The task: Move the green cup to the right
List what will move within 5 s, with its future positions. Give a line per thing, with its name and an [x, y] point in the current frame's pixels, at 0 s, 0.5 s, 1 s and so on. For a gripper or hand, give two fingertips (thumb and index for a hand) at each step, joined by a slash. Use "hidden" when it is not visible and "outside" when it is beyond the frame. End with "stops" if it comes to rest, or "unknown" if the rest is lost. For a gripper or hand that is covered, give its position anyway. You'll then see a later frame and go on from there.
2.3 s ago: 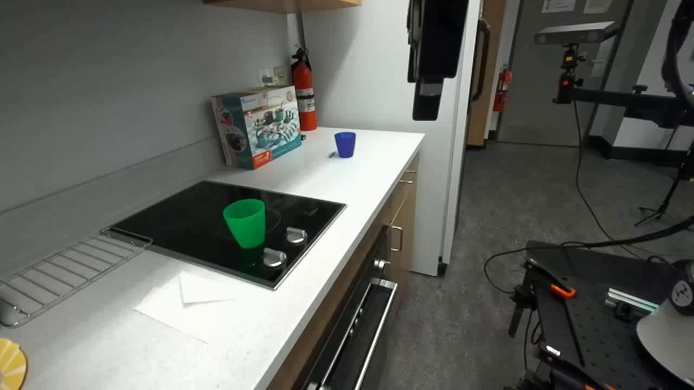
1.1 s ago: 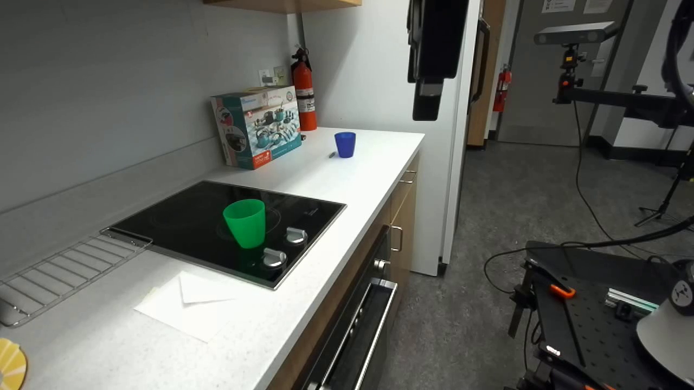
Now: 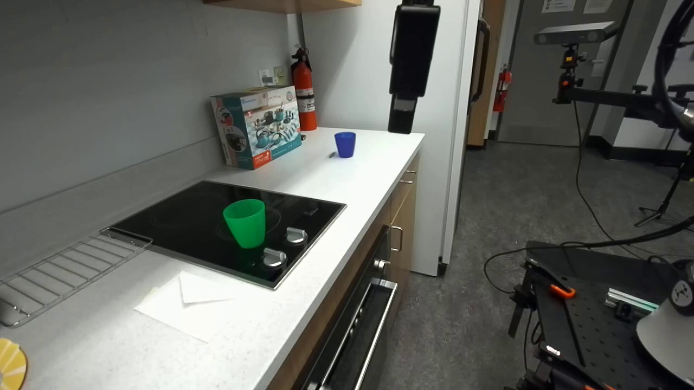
gripper: [402, 92]/[399, 126] [401, 132]/[390, 168] [402, 152]/[389, 187] [402, 156]/[386, 191] [390, 146]/[369, 174] [386, 137]/[363, 161] [385, 144]/[356, 160] [383, 147]/[353, 163] [354, 158]/[320, 173] [328, 166]/[293, 181] [298, 177]/[260, 193]

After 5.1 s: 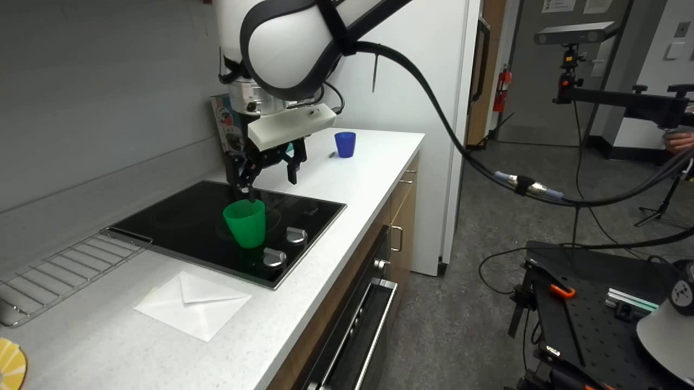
green plastic cup: [245, 223] [245, 223] [245, 223] [243, 222] [241, 221] [239, 220] [247, 215] [255, 210] [266, 204] [295, 193] [321, 183]
human operator's hand: [677, 129]/[664, 136] [679, 130]/[665, 135] [679, 133]/[665, 142] [675, 134]/[657, 143] [671, 135]/[650, 144] [668, 137]/[644, 145] [676, 139]/[657, 147] [684, 141]/[671, 149] [690, 142]/[681, 150] [686, 136]/[674, 143] [682, 131]/[667, 138]
gripper: [291, 181]/[254, 198] [293, 177]/[260, 195] [298, 181]/[265, 198] [285, 189]/[249, 206] [274, 188]/[235, 204] [278, 194]/[240, 210] [277, 203]/[245, 217] [272, 209]/[262, 213] [284, 199]/[282, 200] [314, 187]/[312, 188] [334, 178]/[332, 179]

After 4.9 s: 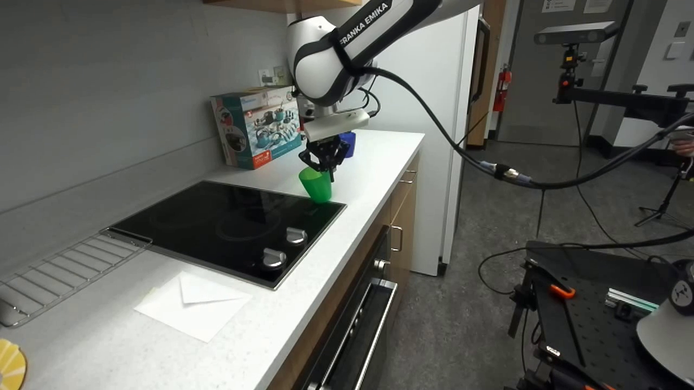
green plastic cup: [317, 184] [331, 180] [344, 172] [348, 162] [339, 159] [338, 165] [337, 172] [336, 177] stops
gripper: [330, 180]/[329, 181] [343, 176]/[342, 177] [359, 167]/[357, 168] [361, 159]/[360, 159] [353, 158]/[351, 158] [348, 168]/[347, 168] [347, 174]/[343, 175] [352, 171]/[331, 176] [351, 159]/[321, 166] [346, 149]/[315, 155] [339, 147]/[308, 157]

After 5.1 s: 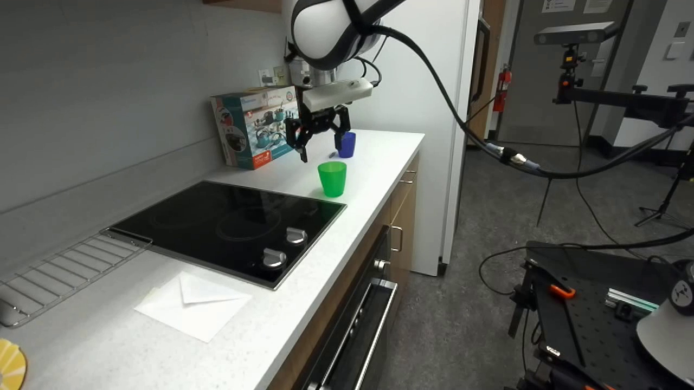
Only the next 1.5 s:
gripper: [337, 149]/[306, 159] [346, 161]/[315, 175] [372, 165]/[342, 182] [398, 153]/[370, 173]

